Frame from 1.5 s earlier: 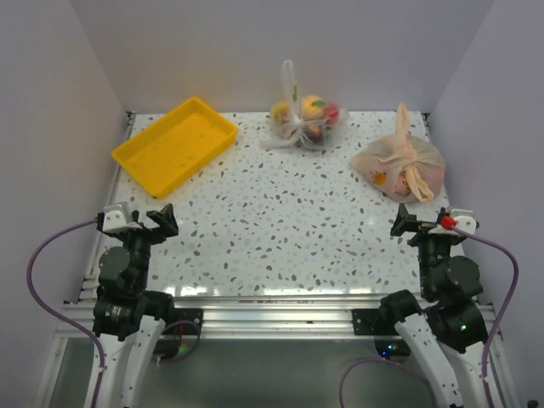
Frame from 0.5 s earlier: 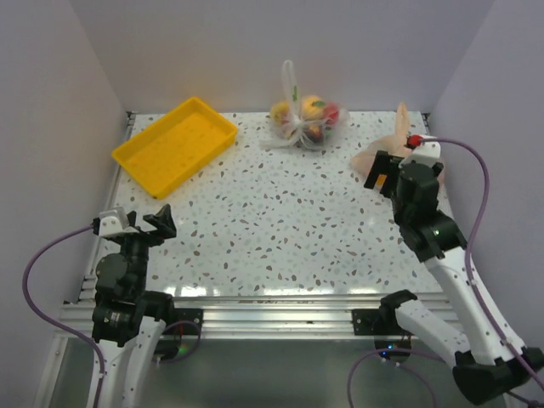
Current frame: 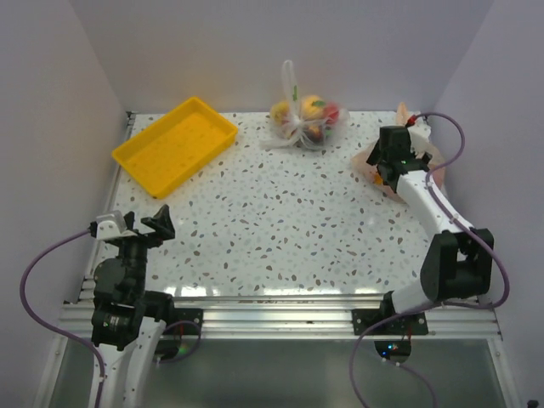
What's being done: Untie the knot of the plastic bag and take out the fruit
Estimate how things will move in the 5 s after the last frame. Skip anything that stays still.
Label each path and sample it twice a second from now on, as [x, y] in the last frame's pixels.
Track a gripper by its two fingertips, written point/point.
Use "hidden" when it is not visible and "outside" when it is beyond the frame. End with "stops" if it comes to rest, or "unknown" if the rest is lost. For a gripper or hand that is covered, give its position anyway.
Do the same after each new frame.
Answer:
peach plastic bag with banana print: [400, 166] [375, 172] [351, 179] [323, 190] [307, 200] [290, 210] [288, 211] [289, 212] [287, 214] [285, 214] [280, 208]
robot's left gripper: [133, 211]/[165, 205] [133, 211]/[166, 205] [134, 210]/[166, 205] [136, 210]/[169, 205] [163, 207]/[192, 202] [215, 194]/[242, 194] [261, 195]/[289, 203] [268, 206]/[275, 208] [265, 215]/[266, 215] [261, 216]/[261, 216] [224, 203]/[224, 203]
robot's right gripper: [380, 160]/[407, 174] [385, 161]/[399, 172] [357, 165]/[357, 165] [289, 196]/[289, 196] [249, 209]/[273, 204] [308, 184]/[334, 184] [318, 200]/[342, 201] [304, 204]/[328, 201] [284, 214]/[307, 202] [298, 210]/[298, 210] [336, 193]/[336, 193]

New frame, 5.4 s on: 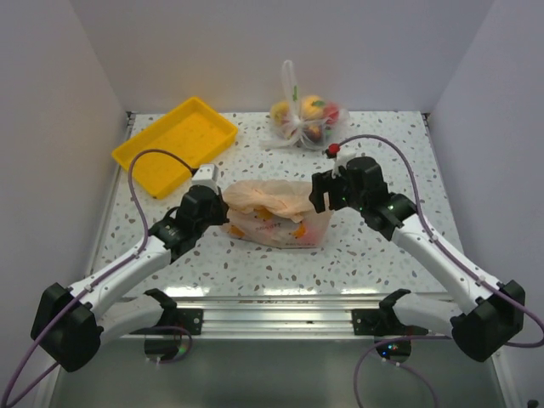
peach plastic bag with banana print: [277, 213] [275, 214] [274, 214] [279, 211] [284, 207] [287, 203] [286, 200] [271, 193] [271, 196] [277, 203] [280, 205]
robot's left gripper: [226, 206]/[227, 206] [228, 207]/[228, 207] [225, 208]/[225, 208] [220, 204]/[221, 204] [213, 185]/[234, 181] [240, 177]/[271, 177] [236, 190]/[262, 190] [213, 165]/[216, 165] [222, 170]/[224, 170] [238, 225]/[239, 225] [258, 226]/[258, 226]
robot's right gripper: [310, 197]/[332, 188] [279, 221]/[291, 201] [294, 215]/[294, 214] [324, 174]/[324, 174] [321, 169]/[321, 169] [313, 163]/[313, 163] [316, 163]/[316, 163] [321, 160]/[321, 160] [328, 156]/[328, 156] [333, 190]/[363, 186] [303, 209]/[327, 212]

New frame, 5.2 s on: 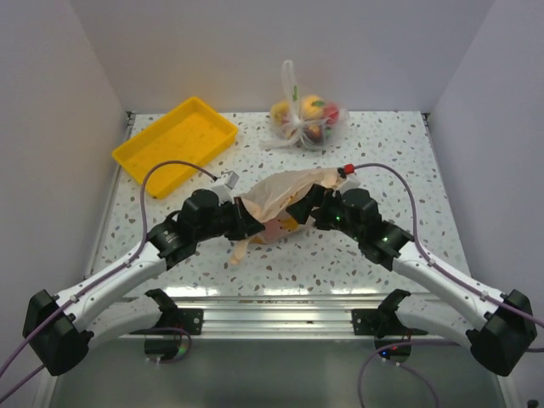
robot's left gripper: [263, 227]/[264, 227] [270, 232]/[271, 232] [247, 201]/[275, 207] [268, 199]/[288, 206] [251, 182]/[251, 182] [200, 183]/[200, 183] [195, 172]/[219, 166] [230, 200]/[255, 193] [235, 218]/[256, 210] [238, 226]/[238, 226] [217, 216]/[217, 216]
robot's right gripper: [288, 208]/[310, 211] [289, 203]/[296, 206] [297, 205]/[297, 205] [294, 206]/[294, 206] [303, 206]/[303, 206] [335, 216]/[335, 216] [316, 197]/[339, 194] [290, 190]/[315, 175] [281, 196]/[300, 180] [307, 172]/[307, 172] [330, 192]/[331, 193]

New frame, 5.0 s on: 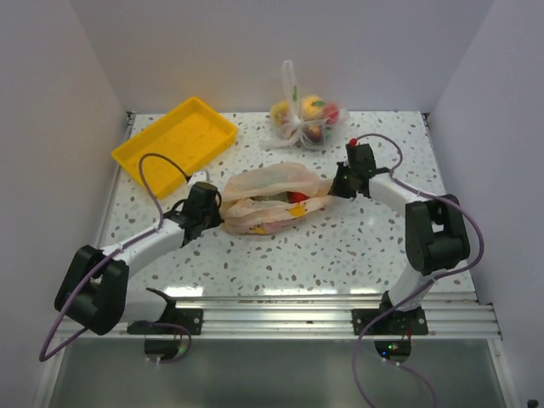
robot's left gripper: [217, 216]/[217, 216] [206, 190]/[232, 189] [248, 181]/[272, 191] [267, 216]/[279, 227] [258, 251]/[266, 257] [253, 228]/[275, 238] [234, 232]/[256, 235] [230, 226]/[255, 226] [260, 192]/[286, 196] [253, 206]/[279, 211] [255, 214]/[280, 220]
robot's right gripper: [330, 192]/[331, 193] [306, 182]/[332, 176] [295, 173]/[318, 156] [300, 171]/[304, 169] [309, 168]/[313, 168] [308, 165]/[335, 166] [307, 209]/[321, 211] [314, 219]/[320, 220] [317, 220]/[318, 220] stops

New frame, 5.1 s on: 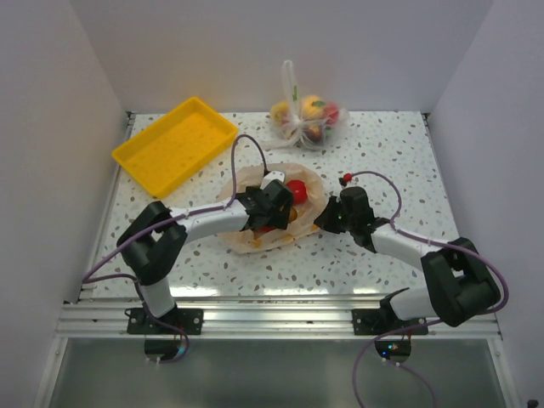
red round fruit: [265, 221] [273, 201] [286, 163] hidden [155, 159] [154, 165] [159, 157] stops
robot's left gripper: [255, 215]/[281, 220] [260, 211]/[284, 216] [275, 153]/[302, 158] [154, 139]/[177, 128] [143, 165]/[165, 151] [144, 164]/[167, 148] [200, 152]/[229, 146] [265, 188]/[295, 189] [273, 213]/[302, 215] [274, 212]/[300, 213] [273, 213]/[293, 214]

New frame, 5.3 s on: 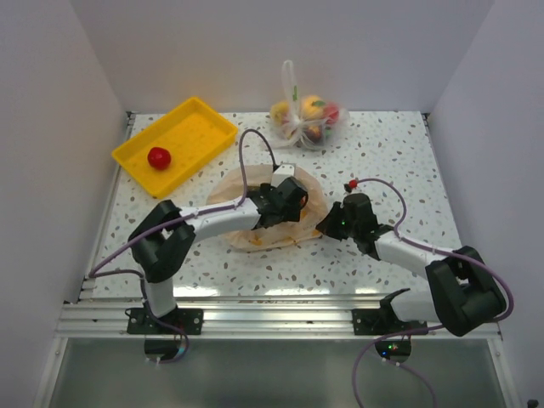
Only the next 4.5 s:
robot's left gripper: [273, 209]/[293, 212] [287, 175]/[308, 180] [183, 146]/[203, 138] [147, 170]/[163, 157] [144, 170]/[166, 153] [180, 145]/[209, 136] [254, 185]/[284, 189] [261, 214]/[282, 221] [224, 220]/[244, 224] [231, 228]/[237, 229]

